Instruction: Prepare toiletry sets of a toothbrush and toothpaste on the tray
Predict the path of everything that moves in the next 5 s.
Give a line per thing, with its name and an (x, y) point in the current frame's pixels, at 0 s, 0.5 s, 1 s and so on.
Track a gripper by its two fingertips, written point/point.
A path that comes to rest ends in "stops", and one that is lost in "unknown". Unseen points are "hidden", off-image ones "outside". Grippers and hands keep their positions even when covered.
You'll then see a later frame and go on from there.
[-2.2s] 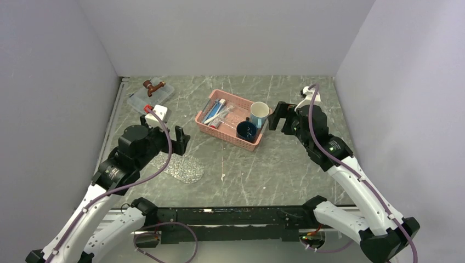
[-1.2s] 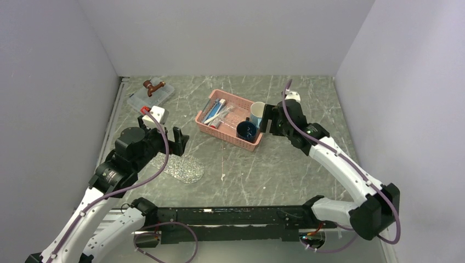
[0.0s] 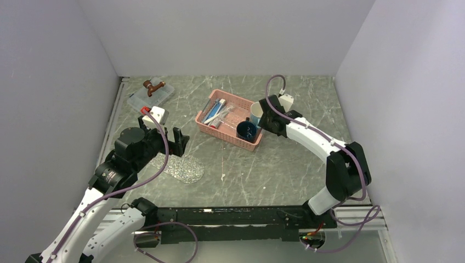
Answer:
light blue mug: (259, 114) (259, 114) (259, 114) (258, 112) (254, 108) (252, 105) stops
blue toothpaste tube: (215, 110) (215, 110) (215, 110) (213, 111) (210, 116) (209, 119) stops
robot's left gripper: (167, 129)/(189, 136) (168, 129)/(189, 137) (168, 129)/(189, 137) (168, 129)/(189, 137) (168, 129)/(190, 137) (169, 129)/(190, 137) (169, 129)/(190, 137) (167, 129)/(189, 135) (164, 135)/(186, 138) (148, 138)/(169, 134) (145, 138)/(163, 131)
robot's right gripper: (264, 124)/(272, 127) (264, 123)/(272, 126) (263, 127)/(268, 129) (264, 125)/(265, 125) (264, 120)/(265, 120) (264, 116)/(265, 115) (263, 115)/(268, 115) (267, 108)/(275, 107) (259, 119)/(269, 118) (247, 141)/(256, 137) (247, 151)/(255, 146)

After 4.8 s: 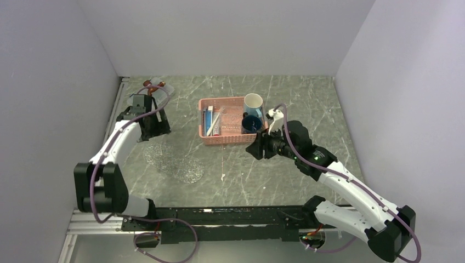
clear textured oval tray: (174, 164) (174, 164) (174, 164) (175, 165) (178, 169) (186, 175) (204, 183) (209, 186) stops
robot's left gripper: (148, 139)/(167, 133) (145, 135)/(161, 128) (146, 139)/(160, 134) (147, 144)/(160, 139) (148, 151)/(160, 146) (155, 158)/(167, 152) (176, 163)/(187, 158) (178, 166)/(190, 160) (172, 162)/(187, 155) stops
robot's right gripper: (246, 149)/(255, 145) (250, 152)/(257, 147) (250, 154)/(257, 149) (250, 155)/(257, 150) (250, 155)/(257, 151) (251, 155)/(259, 151) (249, 161)/(257, 159) (246, 183)/(254, 182) (240, 188)/(250, 188) (237, 189)/(247, 191) (233, 191)/(243, 194)

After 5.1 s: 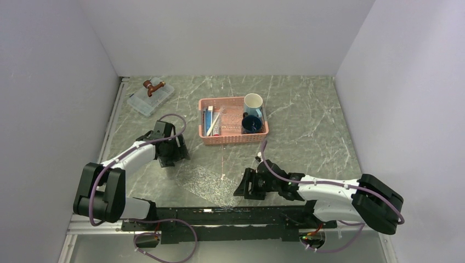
clear textured oval tray: (210, 186) (210, 186) (210, 186) (212, 185) (216, 184) (227, 187) (227, 187) (228, 187) (228, 187) (229, 183) (231, 177)
robot's left gripper: (174, 164)/(189, 158) (175, 164)/(190, 158) (178, 165)/(192, 159) (178, 167)/(192, 162) (181, 169)/(196, 164) (194, 171)/(207, 167) (190, 171)/(205, 167) (190, 173)/(204, 170) (191, 175)/(206, 171) stops
robot's right gripper: (234, 194)/(244, 196) (232, 197)/(241, 200) (232, 193)/(242, 197) (233, 190)/(243, 194) (240, 180)/(250, 186) (251, 174)/(261, 179) (257, 183)/(268, 188) (253, 192)/(263, 198) (251, 192)/(261, 198) (251, 184)/(262, 190) (255, 172)/(266, 178)

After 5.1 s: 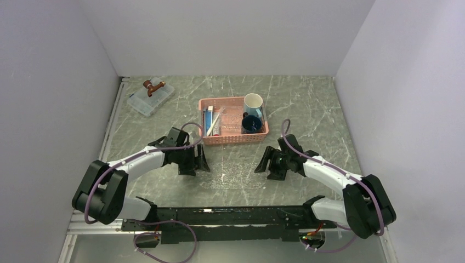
robot's left gripper: (196, 174)/(209, 171) (190, 166)/(206, 163) (175, 146)/(196, 145) (163, 142)/(185, 144) (155, 147)/(178, 150) stops
robot's right gripper: (255, 171)/(267, 177) (260, 156)/(273, 161) (262, 122)/(275, 125) (254, 103)/(266, 103) (243, 96)/(253, 95) (241, 102)/(249, 100) (241, 104)/(246, 102) (244, 104)/(245, 103) (244, 103)/(245, 103) (244, 96)/(246, 96) (246, 98)/(247, 98)

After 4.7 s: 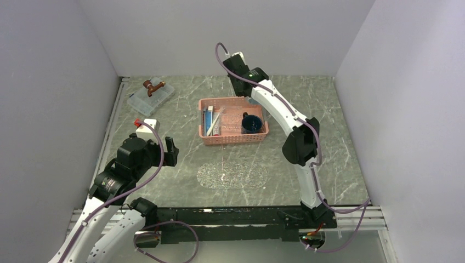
light blue mug: (254, 93) (259, 113) (266, 141) (267, 161) (263, 167) stops
robot's right gripper: (244, 92)/(246, 91) (248, 109)/(249, 108) (254, 140)/(255, 139) (255, 161)/(256, 160) (250, 167)/(251, 166) (252, 170)/(253, 169) (251, 171)/(252, 170) (249, 172)/(255, 167) (241, 155)/(252, 147) (233, 129)/(245, 125) (228, 121)/(240, 121)

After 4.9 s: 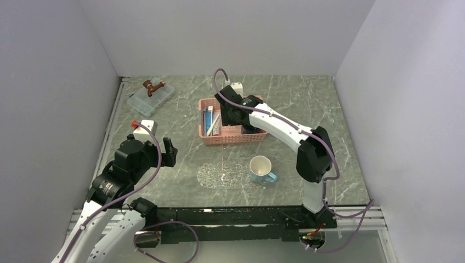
clear square holder: (231, 118) (231, 118) (231, 118) (231, 118) (231, 118) (231, 118) (231, 118) (231, 115) (230, 106) (230, 107) (229, 124)
robot's right gripper: (228, 122)/(240, 121) (225, 116)/(236, 117) (225, 116)/(234, 117) (228, 115)/(234, 116) (228, 116)/(233, 117) (228, 119)/(234, 120) (229, 120)/(231, 120) (230, 118)/(232, 118) (230, 106)/(232, 106) (228, 107)/(231, 107) (230, 125)/(233, 125)

